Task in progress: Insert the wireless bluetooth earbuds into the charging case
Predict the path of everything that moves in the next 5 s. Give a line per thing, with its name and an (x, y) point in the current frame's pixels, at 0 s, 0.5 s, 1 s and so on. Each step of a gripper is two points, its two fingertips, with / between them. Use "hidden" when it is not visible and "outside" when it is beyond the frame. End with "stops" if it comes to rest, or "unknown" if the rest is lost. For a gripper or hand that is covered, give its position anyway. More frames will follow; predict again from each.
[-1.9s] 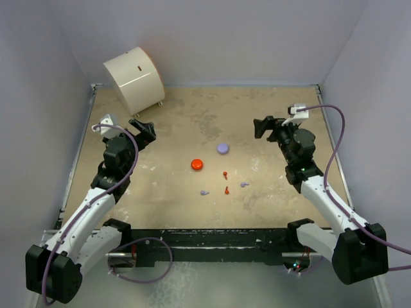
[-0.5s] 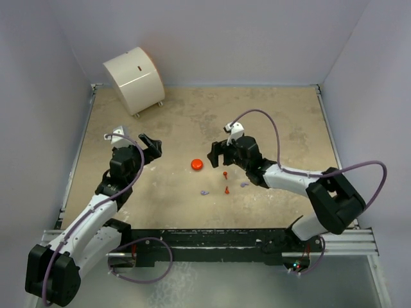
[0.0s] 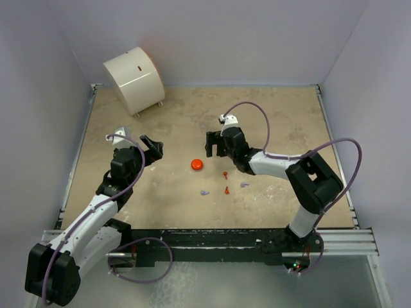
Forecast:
purple charging case: hidden (223, 149) (217, 152) (213, 153) hidden hidden hidden (203, 151) hidden hidden hidden
robot's left gripper: (144, 150)/(161, 143) (144, 150)/(161, 143) (144, 153)/(161, 146) (143, 154)/(160, 147) (142, 155)/(159, 148) (141, 157)/(158, 149) (141, 158)/(158, 150) (140, 158)/(158, 151) (139, 158)/(156, 150) (137, 159)/(154, 151) (137, 161)/(155, 153)
robot's right gripper: (206, 147)/(225, 143) (213, 147)/(232, 145) (209, 149)/(228, 147) (198, 154)/(216, 150) (200, 156)/(218, 152) (196, 155)/(214, 151) (192, 155)/(210, 150) (194, 151)/(211, 147) (183, 161)/(200, 155) (183, 159)/(201, 154) (187, 154)/(204, 149)

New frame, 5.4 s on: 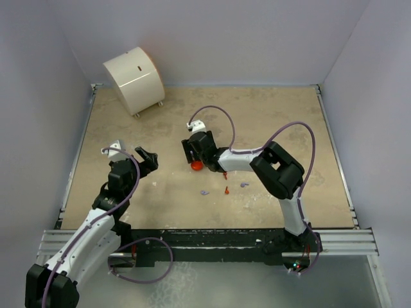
purple charging case: (195, 152) hidden hidden hidden hidden hidden (189, 144) (188, 148) (185, 147) stops
robot's left gripper: (138, 162)/(155, 154) (138, 161)/(155, 154) (138, 162)/(155, 154) (138, 162)/(155, 154) (138, 163)/(155, 155) (138, 163)/(155, 155) (149, 158)/(163, 151) (158, 143)/(167, 137) (162, 140)/(168, 135) (173, 140)/(178, 135) (182, 140)/(186, 136)
robot's right gripper: (190, 153)/(206, 147) (180, 162)/(195, 154) (179, 165)/(194, 157) (181, 160)/(195, 152) (182, 156)/(195, 149) (183, 155)/(192, 150) (186, 149)/(195, 143) (185, 155)/(193, 147) (181, 152)/(189, 145) (179, 149)/(187, 141) (179, 149)/(188, 141)

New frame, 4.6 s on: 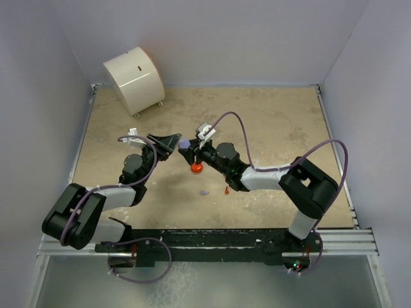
robot's left gripper: (175, 139)/(180, 135) (183, 140)/(187, 137) (183, 139)/(186, 137) (183, 139)/(185, 137) (180, 137)/(182, 136) (180, 137)/(181, 136) (181, 137)/(182, 136) (181, 137)/(182, 135) (175, 135)/(176, 133) (181, 139)/(181, 137) (184, 137)/(184, 135)
robot's right gripper: (179, 149)/(187, 141) (179, 149)/(187, 141) (179, 148)/(187, 140) (179, 148)/(187, 140) (190, 143)/(210, 130) (192, 149)/(211, 139) (185, 149)/(202, 138) (179, 149)/(195, 138) (192, 141)/(201, 136) (197, 144)/(199, 144) (195, 148)/(197, 149)

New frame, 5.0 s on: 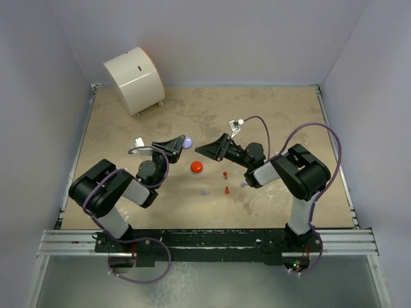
purple charging case: (187, 142) (192, 142) (194, 142) (197, 141) (200, 141) (201, 142) (201, 144) stops
robot's left gripper: (184, 138)/(184, 136) (190, 138)/(190, 136) (193, 137)/(193, 136) (194, 138)/(195, 135) (198, 138)/(199, 133) (200, 138)/(201, 134) (200, 139)/(201, 134) (200, 140)/(201, 135) (201, 141)/(202, 139) stops
robot's right gripper: (195, 148)/(197, 149) (195, 144)/(196, 146) (196, 144)/(196, 145) (198, 143)/(198, 144) (202, 143)/(202, 144) (203, 144)/(203, 145) (204, 146)/(204, 146) stops

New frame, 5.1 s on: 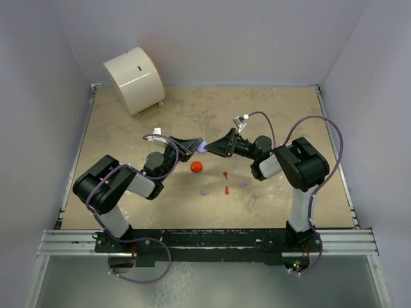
purple charging case: (202, 147) (194, 141) (188, 141) (184, 141) (184, 141) (183, 142) (180, 146) (175, 152) stops
robot's left gripper: (200, 141)/(201, 139) (191, 136)/(192, 134) (183, 136)/(183, 134) (180, 138)/(180, 135) (180, 138)/(181, 135) (180, 138)/(180, 135) (180, 137)/(180, 134) (168, 148)/(168, 145) stops
robot's right gripper: (205, 146)/(206, 148) (201, 118)/(213, 113) (207, 122)/(226, 118) (198, 124)/(219, 120) (187, 135)/(207, 129) (187, 145)/(206, 138) (187, 147)/(206, 141) (200, 154)/(219, 150) (192, 194)/(208, 187) (192, 197)/(207, 190) (194, 195)/(207, 190)

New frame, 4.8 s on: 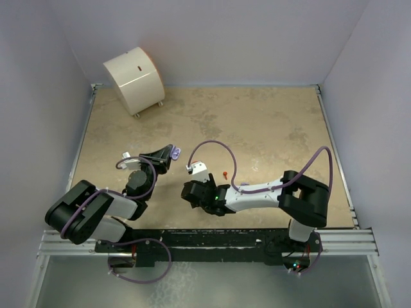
purple charging case: (175, 153) (175, 153) (174, 153) (174, 153) (174, 153) (174, 153) (173, 152) (173, 148) (178, 140) (181, 137) (183, 137)
robot's left gripper: (171, 147)/(171, 145) (171, 147)/(170, 145) (170, 147)/(170, 145) (170, 147)/(170, 145) (170, 147)/(170, 145) (170, 148)/(170, 145) (169, 147)/(168, 144) (169, 142)/(168, 140) (175, 133)/(174, 131) (178, 132)/(177, 130) (181, 132)/(180, 129)
robot's right gripper: (194, 196)/(207, 190) (194, 193)/(205, 189) (199, 191)/(208, 187) (199, 191)/(206, 189) (201, 192)/(205, 190) (200, 192)/(204, 191) (200, 160)/(203, 159) (197, 129)/(199, 128) (191, 140)/(191, 139) (189, 143)/(189, 142) (186, 138)/(186, 137)

